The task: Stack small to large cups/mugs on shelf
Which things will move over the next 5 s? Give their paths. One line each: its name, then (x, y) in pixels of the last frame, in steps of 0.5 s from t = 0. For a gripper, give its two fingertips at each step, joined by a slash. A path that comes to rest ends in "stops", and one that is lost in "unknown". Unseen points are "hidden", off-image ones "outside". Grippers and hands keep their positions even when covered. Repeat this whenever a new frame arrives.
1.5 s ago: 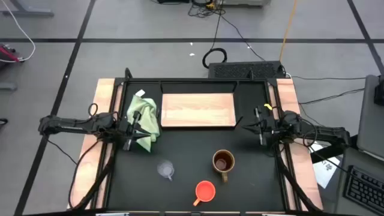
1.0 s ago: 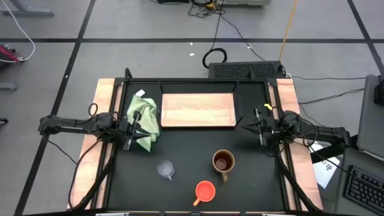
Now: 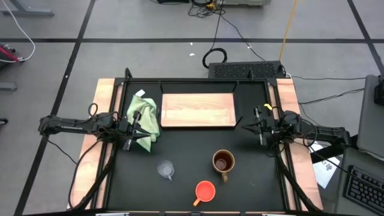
right gripper: (242, 127)/(242, 127) (242, 127)/(242, 127) (242, 127)/(242, 127) (242, 127)/(242, 127) (242, 127)/(242, 127) (242, 127)/(242, 127) (242, 127)/(243, 128) (243, 127)/(244, 130) (241, 128)/(243, 133) (239, 131)/(242, 139) (236, 133)/(241, 144)

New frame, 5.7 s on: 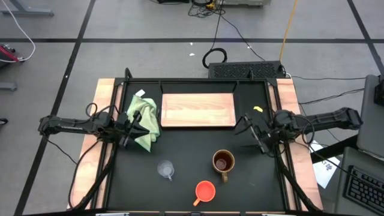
brown ceramic mug: (223, 163) (223, 163) (223, 163) (223, 163) (223, 163) (223, 163) (224, 163) (223, 159) (220, 156) (220, 153) (220, 150)
right gripper: (235, 134)/(241, 146) (223, 137)/(229, 148) (221, 143)/(228, 152) (225, 152)/(234, 154) (226, 155)/(236, 157) (227, 156)/(236, 158) (229, 157)/(235, 158) (229, 155)/(233, 155) (228, 151)/(231, 151) (225, 144)/(227, 142) (222, 138)/(224, 136)

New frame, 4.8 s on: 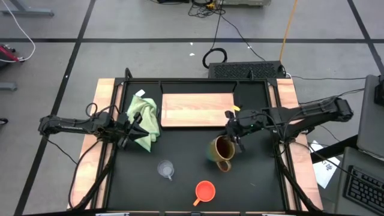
brown ceramic mug: (221, 151) (218, 149) (210, 139) (201, 130) (192, 120) (185, 112) (185, 106) (187, 109) stops
right gripper: (223, 139)/(225, 137) (221, 137)/(223, 135) (214, 127)/(216, 125) (205, 119)/(208, 118) (196, 112)/(199, 111) (190, 106)/(193, 104) (190, 101)/(193, 100) (191, 104)/(194, 103) (191, 106)/(194, 104) (189, 103)/(196, 103) (186, 98)/(196, 101)

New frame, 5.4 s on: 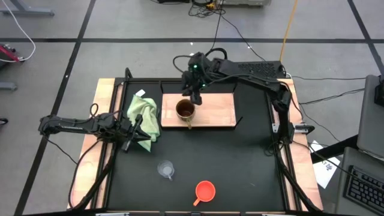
left gripper: (151, 137)/(151, 139) (151, 137)/(151, 139) (151, 137)/(151, 139) (151, 137)/(151, 139) (151, 137)/(151, 139) (150, 139)/(150, 140) (151, 142)/(150, 143) (155, 144)/(154, 145) stops
right gripper: (184, 95)/(196, 99) (193, 108)/(204, 114) (206, 121)/(213, 125) (216, 135)/(218, 138) (218, 141)/(219, 143) (218, 142)/(219, 143) (218, 142)/(219, 143) (222, 149)/(224, 151) (225, 164)/(228, 167) (215, 173)/(222, 178) (213, 178)/(221, 183)

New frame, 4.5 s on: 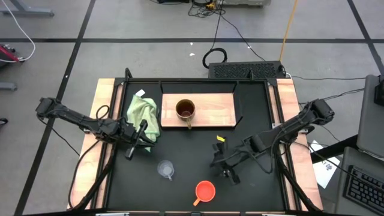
orange plastic cup: (205, 192) (205, 192) (205, 192) (205, 192) (205, 192) (205, 191) (207, 190) (208, 191) (206, 182) (203, 170) (201, 165)
right gripper: (215, 173)/(222, 178) (213, 178)/(221, 183) (211, 180)/(220, 185) (209, 183)/(219, 187) (208, 185)/(218, 190) (208, 186)/(217, 190) (208, 186)/(218, 188) (213, 184)/(216, 184) (210, 175)/(213, 174) (206, 164)/(209, 163) (204, 157)/(207, 156)

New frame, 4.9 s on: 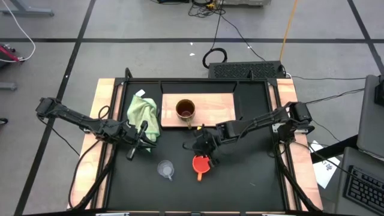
left gripper: (157, 145)/(156, 146) (157, 145)/(156, 146) (156, 145)/(156, 146) (156, 145)/(156, 147) (156, 146)/(155, 147) (158, 144)/(158, 145) (160, 142)/(160, 143) (165, 141)/(165, 142) (170, 139)/(170, 142) (176, 138)/(175, 142) (190, 146)/(184, 150)
right gripper: (204, 158)/(207, 157) (202, 155)/(205, 154) (199, 155)/(206, 155) (197, 155)/(207, 156) (194, 155)/(208, 157) (207, 153)/(217, 155) (221, 152)/(226, 153) (227, 151)/(230, 152) (231, 150)/(232, 151) (235, 149)/(235, 150) (235, 149)/(236, 150)

